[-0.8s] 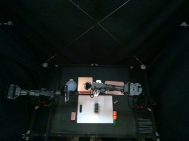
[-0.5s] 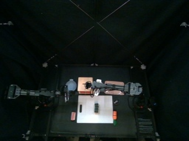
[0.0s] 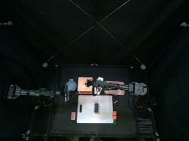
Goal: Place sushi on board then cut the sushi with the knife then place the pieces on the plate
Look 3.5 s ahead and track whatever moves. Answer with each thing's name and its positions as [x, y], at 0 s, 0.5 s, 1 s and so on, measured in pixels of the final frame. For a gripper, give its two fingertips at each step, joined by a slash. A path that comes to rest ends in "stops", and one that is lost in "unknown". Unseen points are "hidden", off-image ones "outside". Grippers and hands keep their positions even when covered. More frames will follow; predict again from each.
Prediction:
red plastic knife: hidden [100, 86] [102, 87] [102, 92] [101, 96] [99, 99] stops
left gripper: [78, 94]/[78, 93] [78, 94]/[78, 92] [77, 93]/[77, 92] [78, 94]/[78, 93] [79, 96]/[79, 94] [84, 101]/[84, 94] [89, 103]/[89, 96] [91, 103]/[91, 97]
right gripper: [99, 88]/[99, 87] [101, 87]/[102, 86] [104, 89]/[104, 87] [105, 93]/[106, 91] [105, 97]/[105, 96] [103, 100]/[103, 99] stops

